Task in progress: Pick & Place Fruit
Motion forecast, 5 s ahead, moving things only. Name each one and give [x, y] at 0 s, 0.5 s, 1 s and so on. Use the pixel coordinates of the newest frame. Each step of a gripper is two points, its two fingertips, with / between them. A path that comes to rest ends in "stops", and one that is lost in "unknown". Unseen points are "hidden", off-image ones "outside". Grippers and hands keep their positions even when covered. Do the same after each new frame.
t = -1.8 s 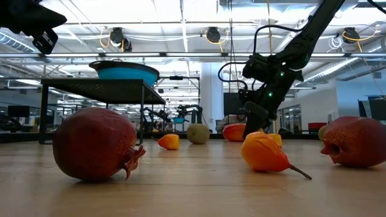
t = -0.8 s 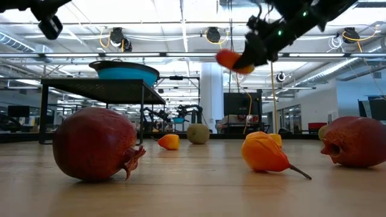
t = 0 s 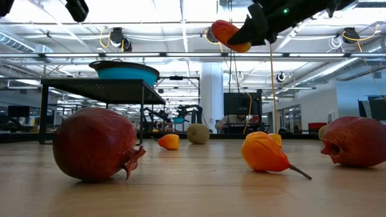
red-orange mango: [231, 36] [228, 30] [233, 11] [237, 0] [240, 0] [240, 0] [240, 0] [238, 0] [209, 1] [161, 5] [136, 29]
robot's left gripper: outside outside outside outside outside outside outside outside outside [155, 3]/outside [132, 32]/[144, 23]
robot's right gripper: [231, 42]/[237, 45] [229, 37]/[233, 39] [230, 20]/[232, 22] outside outside outside outside outside/[233, 1] [237, 18]/[239, 26] [237, 19]/[239, 28] [237, 18]/[240, 29]

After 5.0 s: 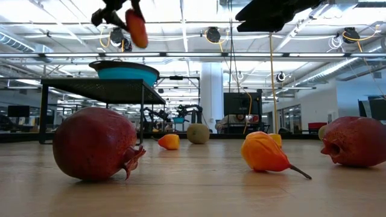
red-orange mango: [136, 29] [135, 45] [134, 61] [133, 68] hidden hidden hidden hidden hidden hidden hidden
robot's left gripper: [132, 32]/[144, 23] [127, 55]/[139, 48] [130, 69]/[142, 61] [129, 76]/[141, 68] [130, 81]/[143, 73] [130, 82]/[144, 73] [132, 81]/[147, 70] [144, 64]/[155, 51] [144, 29]/[150, 17] [136, 4]/[137, 2] [130, 4]/[130, 3]
robot's right gripper: [237, 18]/[240, 29] [235, 20]/[239, 31] [235, 21]/[239, 32] [235, 21]/[239, 32] [235, 21]/[239, 32] [235, 21]/[239, 32] [235, 21]/[239, 32] [235, 21]/[239, 32] [235, 21]/[239, 32] [242, 36]/[246, 45] [259, 65]/[264, 69]

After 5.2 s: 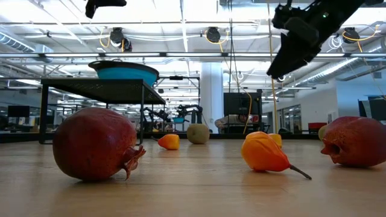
robot's left gripper: [125, 5]/[125, 4] [114, 6]/[114, 5] [111, 4]/[111, 4] [111, 4]/[111, 3] [111, 4]/[111, 3] [111, 4]/[111, 3] [111, 4]/[111, 3] [109, 11]/[109, 11] stops
robot's right gripper: [269, 73]/[275, 77] [300, 85]/[309, 88] [325, 95]/[339, 97] [321, 93]/[330, 96] [328, 96]/[336, 95] [323, 95]/[333, 95] [324, 108]/[342, 105] [328, 119]/[346, 114] [329, 128]/[347, 121] [347, 145]/[368, 136] [325, 142]/[348, 137]

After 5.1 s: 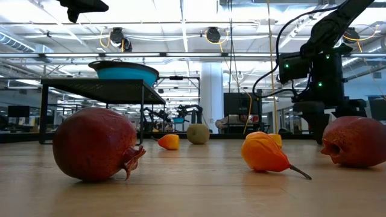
brown kiwi: [327, 134] [326, 134] [316, 121] [276, 77] [261, 41] [250, 19] [246, 16] [246, 2] [245, 2] [245, 2] [243, 0]
robot's left gripper: [109, 11]/[109, 11] [109, 11]/[109, 11] [109, 11]/[109, 10] [111, 7]/[111, 6] outside outside outside outside outside [233, 4]/outside outside
robot's right gripper: [325, 142]/[348, 137] [332, 141]/[346, 138] [321, 129]/[334, 130] [266, 72]/[274, 85] [248, 12]/[247, 30] [244, 11]/[243, 28] [241, 8]/[239, 24] outside/[239, 9] outside/[239, 9] outside/[239, 10] outside/[237, 6]

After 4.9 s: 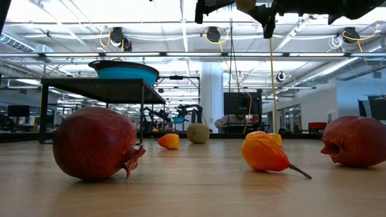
brown kiwi: [245, 0] [236, 0] [230, 0] [229, 0] [217, 6] [189, 20] [161, 34] [133, 48] [121, 55] [123, 66] hidden
robot's left gripper: outside [234, 2]/outside outside outside [228, 5]/outside [181, 26]/[188, 16] [146, 46]/[155, 41] [134, 55]/[143, 50] [121, 60]/[131, 58] [122, 71]/[132, 70] [120, 71]/[130, 71]
robot's right gripper: outside/[238, 7] outside/[229, 5] outside/[223, 5] outside/[222, 6] outside/[223, 20] [229, 16]/[227, 27] [244, 30]/[243, 30] [273, 40]/[273, 41] [283, 44]/[283, 44] [291, 55]/[291, 55] [299, 71]/[299, 71]

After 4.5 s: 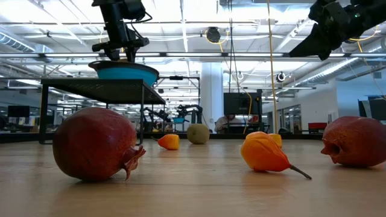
robot's left gripper: [122, 71]/[132, 70] [120, 71]/[130, 71] [123, 74]/[132, 75] [121, 76]/[129, 78] [121, 76]/[129, 78] [117, 80]/[125, 82] [121, 80]/[129, 82] [120, 80]/[131, 82] [123, 76]/[134, 78] [121, 60]/[130, 61] [123, 37]/[127, 36]
robot's right gripper: [291, 55]/[291, 55] [299, 71]/[299, 71] [291, 82]/[291, 82] stops

